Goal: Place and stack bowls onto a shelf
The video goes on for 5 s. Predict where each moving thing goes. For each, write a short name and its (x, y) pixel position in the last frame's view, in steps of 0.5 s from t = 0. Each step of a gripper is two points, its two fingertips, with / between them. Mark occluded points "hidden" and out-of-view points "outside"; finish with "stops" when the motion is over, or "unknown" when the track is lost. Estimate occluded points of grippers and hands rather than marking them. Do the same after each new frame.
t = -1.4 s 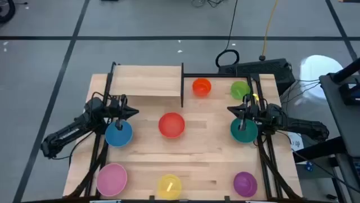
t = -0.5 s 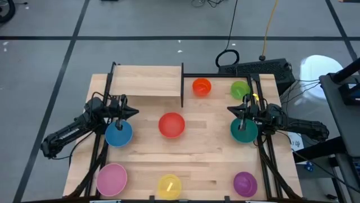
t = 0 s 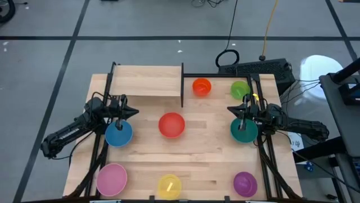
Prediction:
robot's left gripper: (139, 112)/(139, 113) (139, 112)/(139, 113) (139, 112)/(139, 113) (138, 109)/(138, 110) (134, 100)/(134, 100) (140, 99)/(140, 100) (144, 112)/(144, 114) (149, 122)/(148, 124) (154, 124)/(153, 125) (158, 128)/(156, 132) (161, 132)/(159, 135)
robot's right gripper: (226, 109)/(226, 109) (226, 109)/(226, 109) (226, 109)/(226, 109) (226, 109)/(226, 109) (234, 102)/(234, 102) stops

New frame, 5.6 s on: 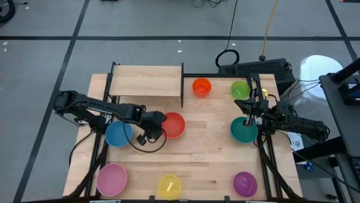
red bowl: (172, 125) (172, 125) (173, 125) (173, 125) (169, 114) (150, 87) (125, 76) (121, 74) (125, 72) (123, 74) (122, 77)
robot's left gripper: (162, 133)/(160, 136) (164, 134)/(161, 137) (170, 135)/(167, 138) (169, 135)/(168, 136) (166, 128)/(166, 128) (153, 102)/(153, 102) (135, 86)/(135, 86) (133, 82)/(133, 82) (134, 82)/(136, 84) (131, 84)/(135, 87) (133, 79)/(137, 82)

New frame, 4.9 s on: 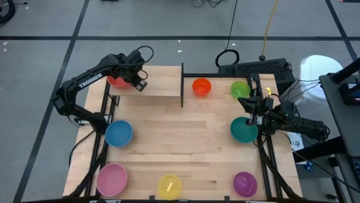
red bowl: (121, 75) (124, 84) (125, 83) (124, 80) stops
robot's left gripper: (133, 79)/(137, 82) (130, 96)/(133, 99) (128, 93)/(131, 97) (127, 87)/(130, 90) (125, 86)/(128, 90) (127, 99)/(130, 103) (126, 118)/(129, 121) (124, 133)/(128, 135) (127, 138)/(131, 139) (128, 138)/(132, 140) (130, 140)/(133, 141)

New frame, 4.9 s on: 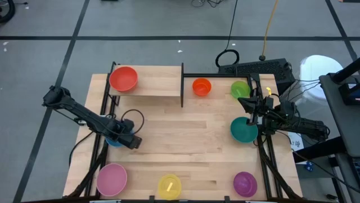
blue bowl: (119, 134) (118, 134) (117, 122) (116, 103) (115, 76) (121, 70) (121, 74) (121, 76) (120, 79) stops
robot's left gripper: (129, 139)/(133, 141) (130, 140)/(131, 140) (132, 138)/(132, 138) (130, 108)/(130, 108) (127, 80)/(128, 80) (133, 75)/(133, 75) (133, 80)/(133, 80) (131, 87)/(131, 87) (130, 85)/(132, 87) (134, 80)/(136, 81) (135, 110)/(136, 112)

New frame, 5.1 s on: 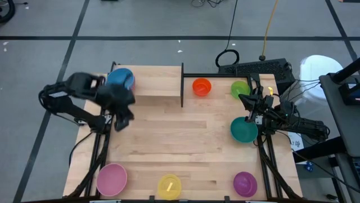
pink bowl: (112, 180) (112, 180) (112, 180) (112, 180) (112, 180) (117, 175) (125, 159) (123, 124) (122, 89) (120, 76) (118, 78)
robot's left gripper: (133, 117)/(134, 120) (113, 150)/(113, 154) (112, 159)/(112, 163) (115, 161)/(114, 164) (117, 163)/(116, 167) (118, 165)/(118, 165) (120, 143)/(120, 143) (125, 98)/(125, 99) (115, 77)/(115, 77) (102, 72)/(103, 72) (102, 75)/(102, 75)

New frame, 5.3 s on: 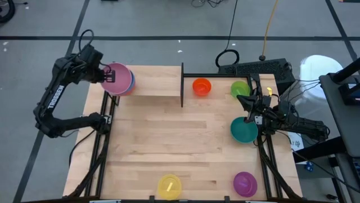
robot's left gripper: (103, 78)/(103, 78) (106, 79)/(108, 79) (107, 67)/(109, 67) (108, 68)/(111, 68) (105, 72)/(107, 72) (107, 73)/(110, 74) (105, 63)/(107, 64) (106, 61)/(106, 61) (107, 60)/(107, 60) (109, 63)/(109, 63) (110, 63)/(110, 63)

